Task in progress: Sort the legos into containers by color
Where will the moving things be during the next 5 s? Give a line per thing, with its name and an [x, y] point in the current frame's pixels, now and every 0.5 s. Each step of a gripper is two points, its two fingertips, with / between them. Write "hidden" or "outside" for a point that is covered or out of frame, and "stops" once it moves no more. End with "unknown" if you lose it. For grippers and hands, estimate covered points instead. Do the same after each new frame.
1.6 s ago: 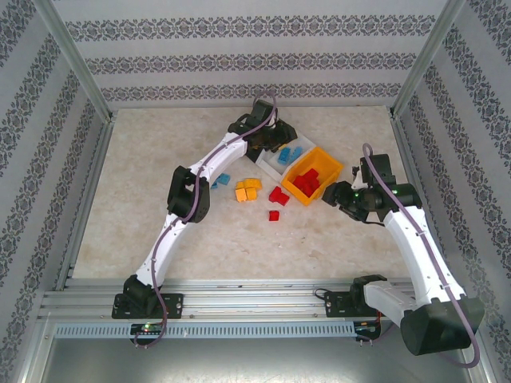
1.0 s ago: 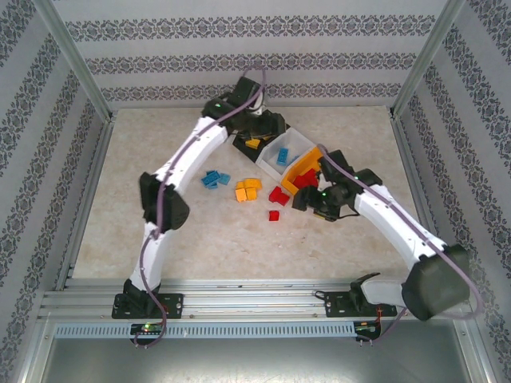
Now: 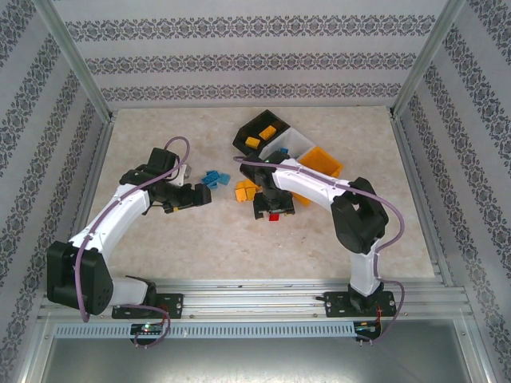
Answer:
small red brick: [274, 215] [274, 215] [276, 206] [295, 180] [320, 162] hidden hidden hidden [318, 167] stops
robot's left gripper: [186, 205]/[208, 200] [184, 204]/[207, 200] [184, 201]/[207, 196] [199, 198]/[223, 192] [210, 189]/[234, 185] [207, 197]/[231, 193] [196, 199]/[217, 190] [195, 201]/[212, 187] stops
robot's right gripper: [265, 217]/[285, 215] [270, 212]/[284, 211] [271, 212]/[279, 212] [299, 175]/[307, 177] [313, 164]/[321, 166] [308, 163]/[325, 167] [284, 162]/[303, 167] [243, 191]/[262, 194] [235, 186]/[249, 189] [235, 189]/[248, 190] [235, 191]/[247, 191]

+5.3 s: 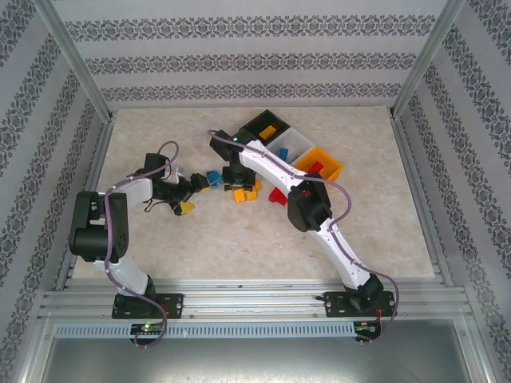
small yellow brick: [239, 195] [236, 196] [234, 198] [246, 170] hidden hidden hidden hidden hidden [255, 136] [255, 136]
small yellow brick: [252, 194] [252, 194] [252, 194] [252, 194] [252, 194] [252, 194] [252, 194] [252, 194] [252, 194] [253, 195] [256, 183]
robot's left gripper: [194, 205]/[209, 189] [194, 206]/[209, 190] [193, 207]/[208, 190] [193, 206]/[209, 191] [201, 207]/[218, 194] [196, 214]/[214, 202] [195, 212]/[214, 201] [189, 213]/[209, 203] stops
robot's right gripper: [234, 191]/[245, 191] [230, 194]/[243, 194] [230, 198]/[240, 198] [234, 181]/[241, 181] [268, 124]/[273, 128] [264, 118]/[271, 128] [263, 124]/[275, 134] [241, 190]/[259, 190] [246, 192]/[261, 191] [249, 194]/[257, 194] [251, 185]/[258, 187]

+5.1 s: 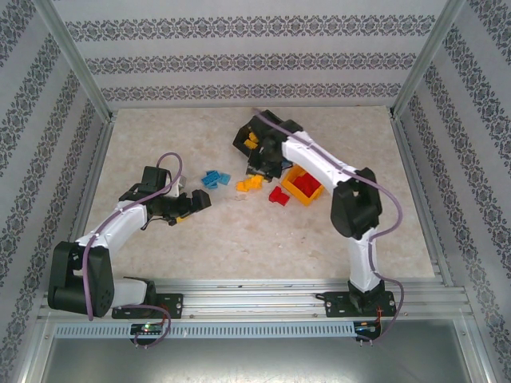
small yellow brick: [257, 179] [261, 143] [259, 128] [264, 128] stops
robot's left gripper: [190, 215]/[210, 205] [194, 213]/[213, 203] [204, 212]/[220, 203] [204, 212]/[220, 203] [203, 213]/[220, 204] [204, 215]/[222, 207] stops
robot's right gripper: [253, 176]/[260, 179] [258, 136]/[262, 142] [259, 120]/[262, 127] [262, 121]/[269, 135] [271, 166]/[287, 175] [280, 197]/[292, 205] [279, 198]/[292, 206] [277, 195]/[290, 204] [280, 211]/[293, 218] [279, 197]/[293, 206] [281, 197]/[292, 204]

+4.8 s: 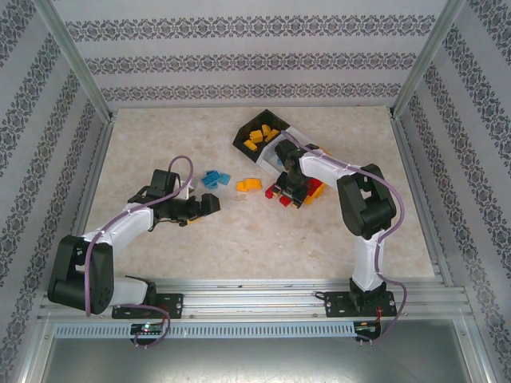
small red brick: [285, 200] [285, 200] [292, 192] [313, 172] hidden hidden hidden hidden hidden hidden hidden
robot's left gripper: [202, 216]/[220, 208] [201, 216]/[220, 208] [201, 216]/[220, 208] [200, 216]/[219, 209] [200, 216]/[219, 208] [203, 214]/[222, 209] [207, 207]/[227, 209] [205, 206]/[226, 209] stops
robot's right gripper: [280, 196]/[293, 204] [283, 198]/[291, 203] [287, 186]/[295, 191] [314, 161]/[321, 167] [316, 163]/[329, 172] [268, 180]/[284, 188] [266, 189]/[278, 197] [268, 189]/[275, 194] [268, 190]/[278, 195] [268, 189]/[277, 193] [273, 192]/[278, 194]

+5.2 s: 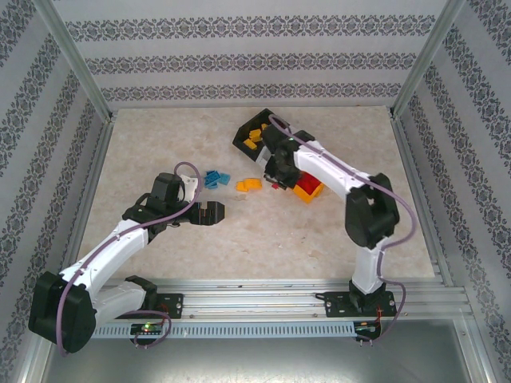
long red brick: [276, 184] [312, 167] [315, 170] [315, 170] hidden hidden hidden hidden hidden hidden [315, 170]
long yellow brick: [252, 184] [252, 184] [252, 184] [252, 184] [252, 184] [252, 184] [254, 184] [255, 184] [258, 187] [261, 176] [269, 149]
robot's left gripper: [202, 208]/[224, 211] [203, 211]/[225, 213] [202, 215]/[224, 216] [194, 213]/[219, 214] [182, 213]/[209, 214] [182, 213]/[209, 214] [183, 214]/[210, 215] [183, 214]/[210, 215] [184, 213]/[211, 214] [186, 214]/[212, 215] [202, 214]/[224, 215]
robot's right gripper: [276, 183]/[280, 185] [313, 173]/[316, 176] [305, 168]/[317, 176] [249, 151]/[271, 157] [241, 172]/[262, 173] [244, 180]/[264, 180] [246, 183]/[264, 184] [249, 183]/[262, 184] [253, 187]/[266, 189] [253, 176]/[266, 179] [267, 140]/[278, 147]

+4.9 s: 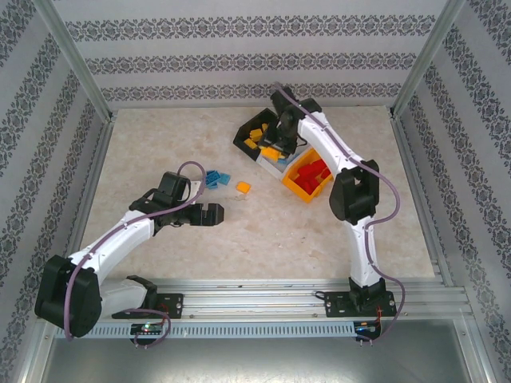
long yellow brick: [271, 153] [262, 131] hidden hidden hidden hidden [269, 135] [269, 135] [269, 135] [269, 135] hidden
small yellow brick: [243, 188] [243, 188] [243, 188] [243, 188] [243, 188] [243, 188] [243, 188] [243, 189] [244, 189] [247, 188] [248, 157]
robot's left gripper: [198, 214]/[222, 215] [204, 214]/[226, 215] [201, 214]/[224, 215] [194, 214]/[217, 214] [167, 207]/[195, 202] [170, 216]/[196, 211] [172, 217]/[198, 212] [173, 217]/[199, 212] [173, 217]/[199, 212] [174, 218]/[200, 212] [178, 216]/[203, 211]
robot's right gripper: [264, 149]/[276, 154] [260, 125]/[268, 134] [264, 113]/[273, 129] [263, 113]/[276, 127] [231, 166]/[250, 170] [237, 176]/[255, 175] [236, 187]/[251, 185] [236, 195]/[249, 191] [239, 188]/[247, 186] [244, 186]/[250, 185] [246, 154]/[251, 156]

